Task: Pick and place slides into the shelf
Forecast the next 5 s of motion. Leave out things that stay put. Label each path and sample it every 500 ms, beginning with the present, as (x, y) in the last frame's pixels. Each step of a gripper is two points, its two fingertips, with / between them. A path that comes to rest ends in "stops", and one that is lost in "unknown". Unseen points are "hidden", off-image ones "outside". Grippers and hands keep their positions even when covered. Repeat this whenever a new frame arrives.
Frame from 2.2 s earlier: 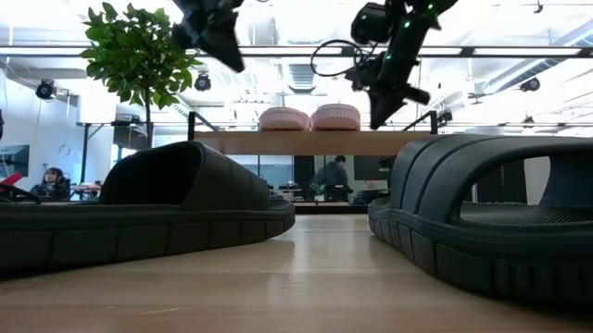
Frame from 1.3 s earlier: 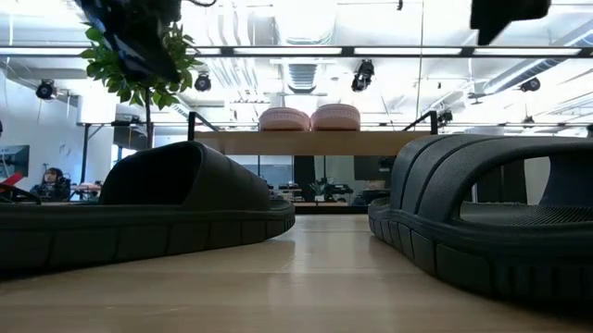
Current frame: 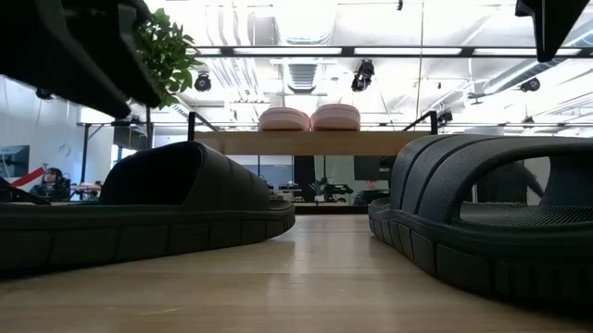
black slide sandal: (150, 210) (159, 208) (204, 199) (251, 201) (244, 206) (244, 203) (244, 203) (255, 202) stops
robot's left gripper: (152, 102)/(123, 109) (185, 167)/(172, 189) (239, 184)/(239, 185) (261, 188)/(267, 196) (241, 146)/(247, 152) (156, 112)/(154, 90) (208, 178)/(208, 177) (263, 211)/(263, 211) (225, 143)/(225, 143) (196, 181)/(196, 181) (228, 194)/(228, 194)
robot's right gripper: (551, 51)/(545, 62) (555, 61)/(549, 69) (543, 70)/(543, 76) (539, 70)/(541, 76) (538, 70)/(540, 76) (532, 72)/(533, 77) (526, 72)/(528, 77) (521, 72)/(525, 77) (521, 72)/(525, 77) (506, 73)/(511, 77) (502, 73)/(508, 76)

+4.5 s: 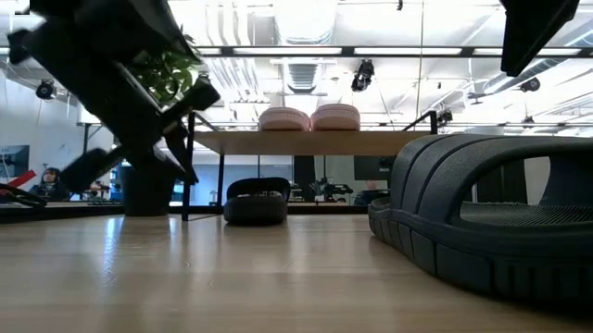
robot's left gripper: (196, 181)/(196, 181) (228, 194)/(228, 194) (220, 199)/(220, 199) (235, 194)/(235, 194) (239, 179)/(239, 179) (186, 91)/(186, 91) (188, 123)/(188, 123) (176, 115)/(176, 115) (207, 113)/(207, 113) (239, 58)/(239, 58) (261, 76)/(261, 76)
robot's right gripper: (506, 73)/(511, 77) (502, 73)/(508, 76) (501, 73)/(507, 76) (494, 72)/(501, 75) (495, 72)/(504, 76) (471, 53)/(483, 62) (397, 52)/(413, 61) (318, 53)/(326, 59) (339, 72)/(345, 74) (372, 60)/(377, 61) (399, 45)/(403, 46)

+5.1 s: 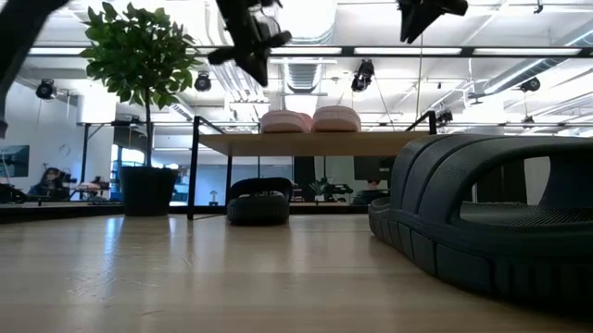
robot's left gripper: (265, 84)/(265, 84) (272, 130)/(272, 130) (256, 140)/(256, 140) (252, 158)/(252, 158) (248, 157)/(248, 157) (276, 75)/(276, 75) (284, 20)/(284, 20) (303, 67)/(303, 67) (305, 105)/(305, 105) (302, 101)/(302, 101) (303, 48)/(303, 48)
robot's right gripper: (404, 43)/(408, 44) (426, 42)/(430, 43) (434, 55)/(438, 55) (427, 51)/(431, 52) (427, 51)/(432, 52) (433, 52)/(437, 53) (414, 85)/(417, 88) (386, 102)/(390, 106) (379, 91)/(383, 95) (397, 90)/(401, 94) (533, 103)/(531, 106)

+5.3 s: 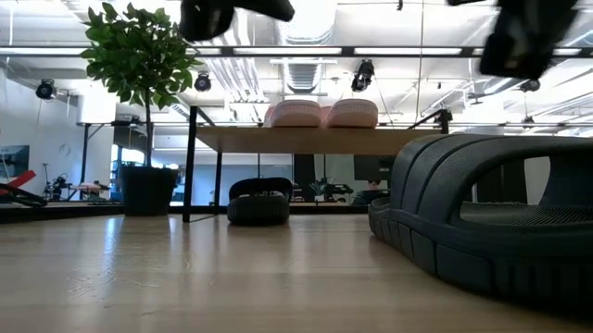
black slide sandal: (491, 215) (491, 215) (498, 216) (509, 219) (519, 203) (455, 203) (437, 200) (419, 203) stops
robot's left gripper: (292, 17)/(292, 17) outside (184, 7)/outside (138, 21)/(137, 7) (118, 34)/(117, 21) (99, 20)/(93, 3) (79, 22)/(71, 7) (82, 22)/(73, 6) (89, 21)/(82, 6) (89, 22)/(83, 7) (88, 26)/(84, 11)
robot's right gripper: (541, 44)/(535, 56) (567, 73)/(516, 128) (564, 74)/(511, 148) (566, 93)/(522, 166) outside (385, 85)/(386, 87) (366, 114)/(367, 114) (373, 135)/(406, 158) (408, 48)/(403, 64) (433, 156)/(397, 132) (408, 163)/(380, 137)

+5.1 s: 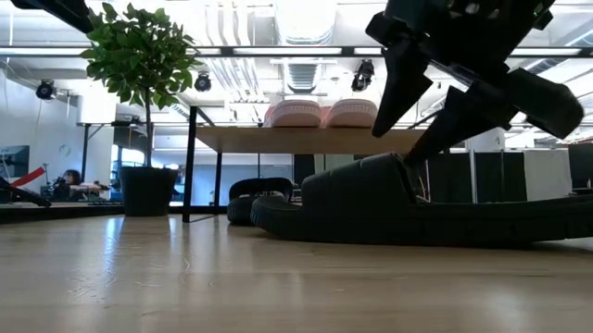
black slide sandal: (415, 206) (415, 206) (414, 197) (412, 185) (412, 178) (421, 191) (429, 203) (429, 203) (429, 203) (429, 203) (424, 203)
robot's left gripper: (88, 26)/(84, 11) (88, 26)/(85, 11) (90, 27)/(87, 12) (91, 30)/(88, 18) (91, 31)/(87, 19) (90, 31)/(87, 19) (91, 27)/(88, 13) (138, 60)/(138, 59) (197, 149)/(197, 149) (236, 159)/(236, 159) (236, 124)/(236, 124)
robot's right gripper: (406, 164)/(378, 137) (381, 180)/(353, 149) (357, 168)/(356, 167) (416, 162)/(415, 161) (385, 173)/(386, 167) (416, 175)/(412, 161) (467, 108)/(471, 113) (536, 99)/(537, 99) (557, 102)/(558, 102) (583, 141)/(584, 142) (481, 224)/(481, 224)

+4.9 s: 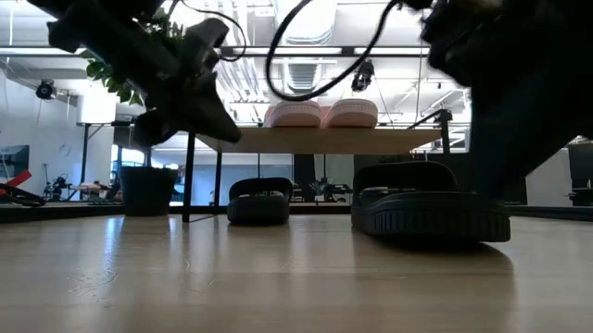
black slide sandal: (429, 203) (403, 202) (359, 202) (353, 201) stops
robot's left gripper: (238, 136)/(238, 136) (230, 64)/(230, 64) (227, 72)/(227, 71) (216, 77)/(216, 77) (192, 128)/(192, 127) (197, 186)/(197, 186) (216, 202)/(216, 202) (244, 202)/(244, 202) (195, 133)/(195, 133) (141, 113)/(141, 113) (120, 106)/(120, 106)
robot's right gripper: (478, 194)/(479, 195) (474, 236)/(474, 236) (384, 203)/(384, 203) (374, 193)/(375, 193) (393, 99)/(393, 99) (416, 57)/(416, 57) (422, 60)/(423, 60) (427, 70)/(427, 70) (403, 90)/(404, 91) (283, 130)/(284, 130) (282, 156)/(282, 156)

